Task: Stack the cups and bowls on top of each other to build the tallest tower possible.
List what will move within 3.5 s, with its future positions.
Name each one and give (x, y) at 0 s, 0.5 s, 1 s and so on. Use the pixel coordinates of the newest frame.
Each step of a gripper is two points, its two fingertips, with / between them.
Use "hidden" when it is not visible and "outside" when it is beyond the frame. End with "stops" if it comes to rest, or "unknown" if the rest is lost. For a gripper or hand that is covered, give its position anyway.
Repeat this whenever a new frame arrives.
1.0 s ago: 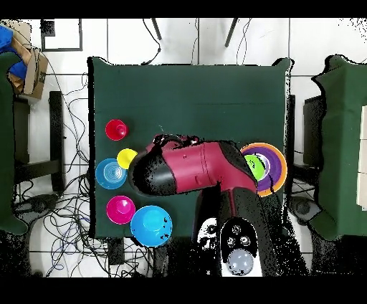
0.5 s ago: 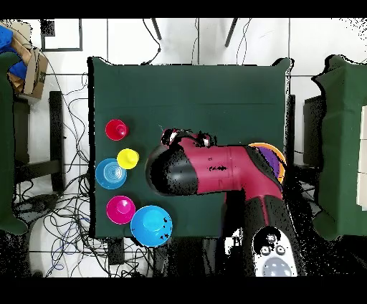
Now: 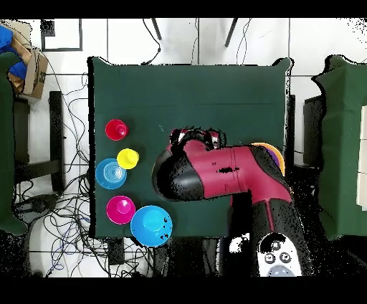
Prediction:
gripper: (195, 126)/(209, 128) (194, 128)/(208, 126) (186, 131)/(200, 129) (174, 134)/(189, 132) (149, 142)/(163, 138) (144, 154)/(156, 150) (148, 162)/(161, 159) (156, 163)/(168, 161)

